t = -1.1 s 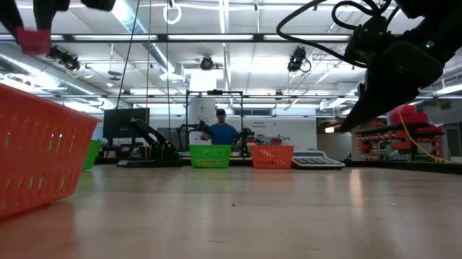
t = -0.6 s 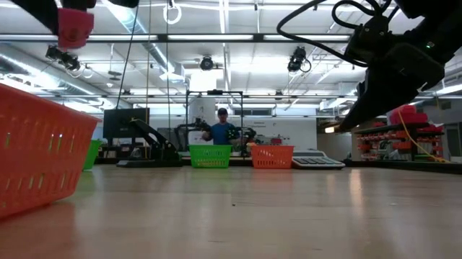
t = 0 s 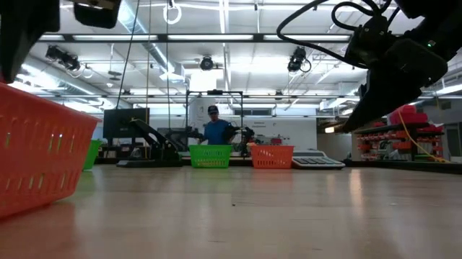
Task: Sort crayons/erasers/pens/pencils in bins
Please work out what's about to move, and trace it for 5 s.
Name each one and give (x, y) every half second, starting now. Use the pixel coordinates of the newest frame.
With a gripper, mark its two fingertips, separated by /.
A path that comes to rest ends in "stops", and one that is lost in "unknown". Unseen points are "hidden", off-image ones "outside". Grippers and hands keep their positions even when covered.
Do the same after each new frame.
pink eraser: (1, 78) (9, 191) stops
robot's left gripper: (11, 77)/outside (50, 72)/outside (92, 87)/(42, 80) outside (278, 3)/outside (287, 47)/(288, 45) (291, 54)/(291, 53) (275, 44)/(275, 43) (255, 57)/(255, 57) (194, 58)/(194, 57) (153, 68)/(152, 67)
robot's right gripper: (347, 129)/(345, 131) (350, 119)/(348, 126) (357, 108)/(356, 118) (325, 83)/(329, 94) (324, 83)/(327, 93) (305, 93)/(309, 101) (299, 84)/(299, 84) (309, 60)/(309, 60) (327, 67)/(327, 67) (336, 70)/(336, 70) (343, 90)/(343, 90)

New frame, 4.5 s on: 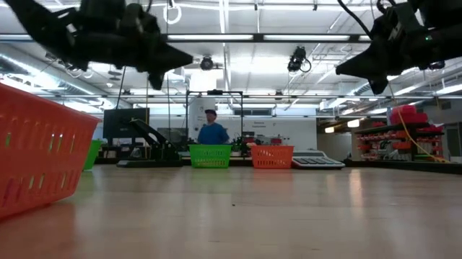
robot's left gripper: (194, 58)/(194, 57) (153, 68)/(152, 67) (150, 63)/(150, 62) (131, 28)/(131, 28) (122, 25)/(122, 24) (116, 22)/(115, 22) (120, 57)/(120, 57) (113, 63)/(113, 63) (117, 66)/(112, 61) stops
robot's right gripper: (336, 70)/(336, 70) (343, 90)/(343, 90) (354, 74)/(354, 74) (365, 59)/(365, 60) (364, 53)/(364, 53) stops

